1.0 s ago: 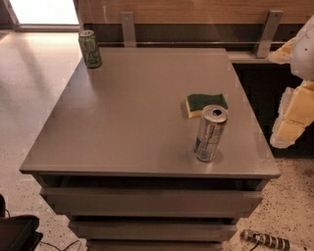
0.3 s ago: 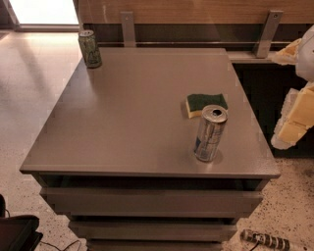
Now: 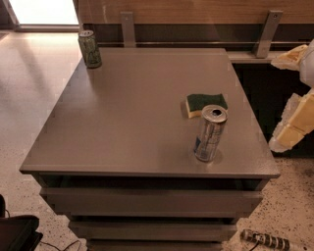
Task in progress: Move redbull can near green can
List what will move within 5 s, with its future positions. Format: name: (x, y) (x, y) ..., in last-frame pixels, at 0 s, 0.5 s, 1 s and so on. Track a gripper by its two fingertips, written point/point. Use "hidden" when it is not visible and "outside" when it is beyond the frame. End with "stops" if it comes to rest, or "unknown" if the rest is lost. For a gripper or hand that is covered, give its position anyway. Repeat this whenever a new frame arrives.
silver Red Bull can: (210, 133) (210, 133) (210, 133) (210, 133) (210, 133) (210, 133) (209, 131) (204, 127) (196, 121) (153, 112) (35, 84)
robot gripper: (272, 63)/(273, 148) (264, 71)/(262, 149) (249, 81)/(247, 150) (242, 84)/(241, 152) (235, 87)/(235, 154) (231, 90)/(231, 157) (222, 97)/(220, 145) (209, 101)/(206, 129) (200, 98)/(198, 120) (199, 100)/(197, 117) (206, 106)/(205, 112)

